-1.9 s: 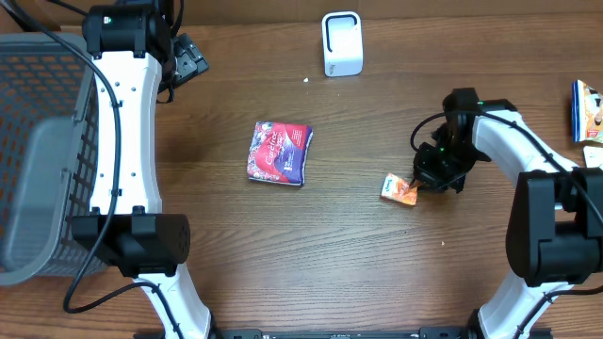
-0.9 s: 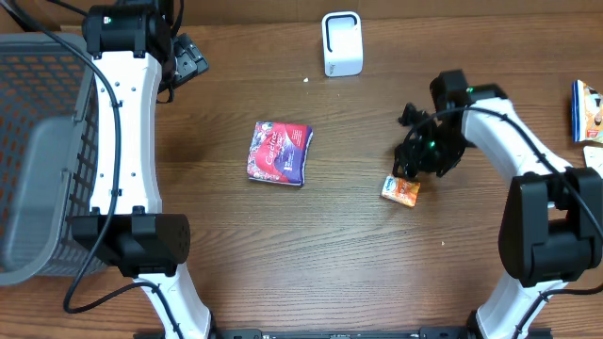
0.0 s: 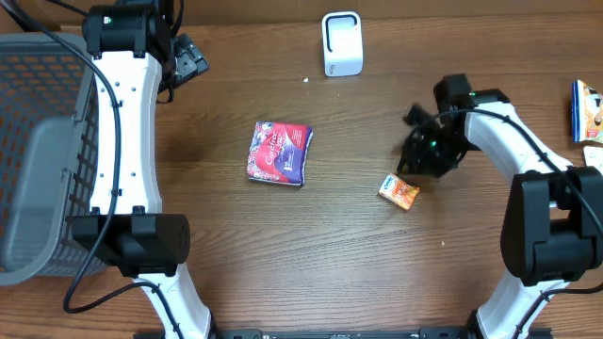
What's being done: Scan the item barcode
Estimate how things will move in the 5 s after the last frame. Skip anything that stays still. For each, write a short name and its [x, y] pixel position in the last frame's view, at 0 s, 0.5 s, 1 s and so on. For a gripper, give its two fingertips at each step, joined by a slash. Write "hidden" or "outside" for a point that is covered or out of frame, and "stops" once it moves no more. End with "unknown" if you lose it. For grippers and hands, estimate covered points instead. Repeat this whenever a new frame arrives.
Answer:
small orange and white packet: [399, 191] [397, 193] [392, 202] [391, 202] [386, 199] [365, 171] [347, 136] [344, 128] [335, 137] [320, 157] [320, 157]
robot's right gripper: [400, 171]/[407, 170] [408, 192]/[408, 192] [399, 205]/[416, 208] [393, 199]/[413, 203] [395, 203]/[396, 203] [374, 174]/[374, 174] [358, 141]/[358, 141] [357, 131]/[357, 131] [357, 131]/[357, 131] [374, 155]/[380, 157] [332, 141]/[353, 134]

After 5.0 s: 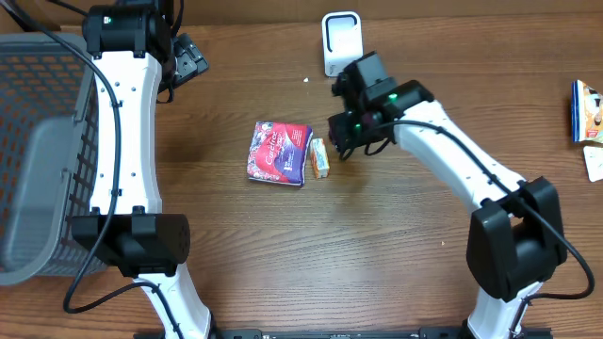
small orange and white packet: [320, 157] [320, 157] hidden [328, 160] [328, 160] [327, 160] [331, 154] [349, 125] [351, 111] [357, 113] [379, 124]
robot's right gripper: [332, 141]/[353, 134] [309, 155]/[326, 146] [322, 163]/[338, 154] [332, 155]/[349, 149] [328, 156]/[346, 153] [328, 162]/[342, 162] [333, 160]/[333, 160] [355, 126]/[355, 126] [357, 115]/[357, 115] [356, 117]/[356, 117] [393, 110]/[393, 110]

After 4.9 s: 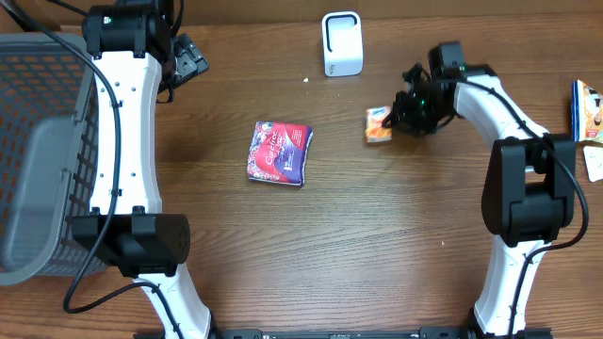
robot's right gripper: [386, 125]/[386, 125] [383, 46]/[383, 46] [369, 29]/[369, 29] [357, 29]/[357, 29] [469, 49]/[469, 49] outside outside outside [529, 39]/[550, 67] [324, 82]/[358, 80] [291, 115]/[309, 112]

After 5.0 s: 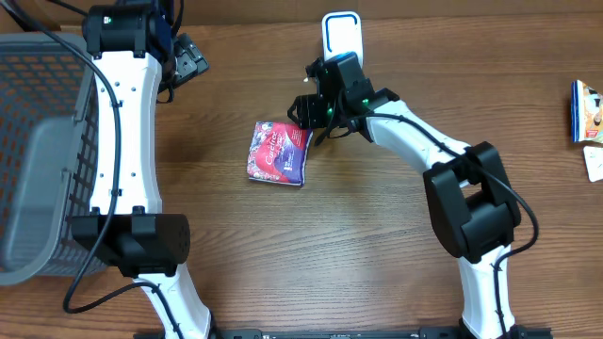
pink and purple Carefree pack: [280, 153] [274, 163] [272, 167] stops
robot's left gripper: [142, 99]/[186, 71] [142, 99]/[186, 71] [142, 99]/[186, 71] [142, 99]/[186, 71] [142, 99]/[186, 71] [142, 99]/[186, 71] [142, 99]/[186, 71] [142, 99]/[186, 71] [181, 107]/[225, 79] [232, 129]/[280, 113] [220, 162]/[264, 147]
robot's right gripper: [291, 115]/[309, 112] [305, 149]/[315, 149] [301, 140]/[327, 138] [301, 126]/[326, 123] [299, 147]/[321, 145] [294, 172]/[312, 171] [310, 160]/[342, 161] [402, 97]/[438, 116] [419, 86]/[454, 107] stops

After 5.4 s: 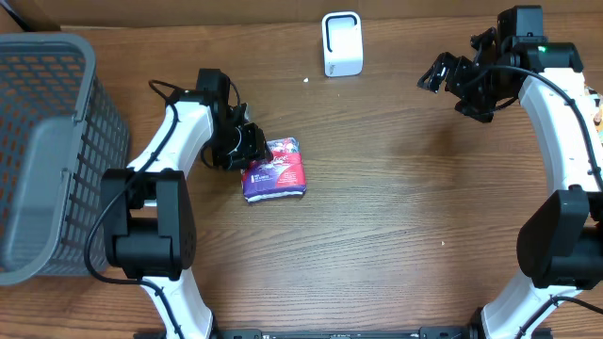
pink and purple Carefree pack: [272, 170] [282, 173] [298, 172] [257, 157] [206, 142] [191, 153] [233, 166] [225, 159] [186, 149] [218, 161] [240, 174]
robot's left gripper: [249, 165]/[268, 159] [235, 156]/[274, 146] [265, 175]/[288, 167] [268, 163]/[268, 163] [184, 136]/[184, 136] [176, 147]/[176, 147] [234, 162]/[234, 162] [232, 164]/[232, 164] [173, 154]/[173, 154] [210, 173]/[211, 173] [264, 182]/[270, 182]

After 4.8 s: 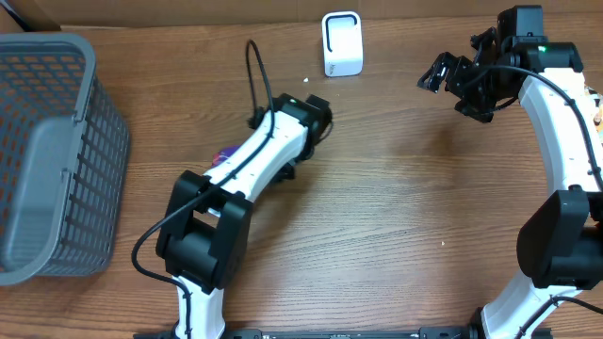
pink and purple Carefree pack: [237, 168] [243, 185] [243, 185] [248, 186] [304, 201] stops
robot's left gripper: [245, 174]/[252, 174] [257, 161]/[275, 161] [198, 148]/[198, 148] [214, 174]/[214, 174] [274, 179]/[274, 179] [235, 143]/[259, 135] [224, 155]/[267, 142] [218, 151]/[260, 135] stops
robot's right gripper: [419, 86]/[454, 107] [419, 86]/[454, 107] [419, 86]/[454, 107] [419, 86]/[454, 107] [419, 86]/[454, 107] [419, 86]/[454, 107] [409, 83]/[441, 105] [321, 151]/[355, 154] [309, 172]/[334, 174] [310, 183]/[331, 186] [316, 185]/[322, 186]

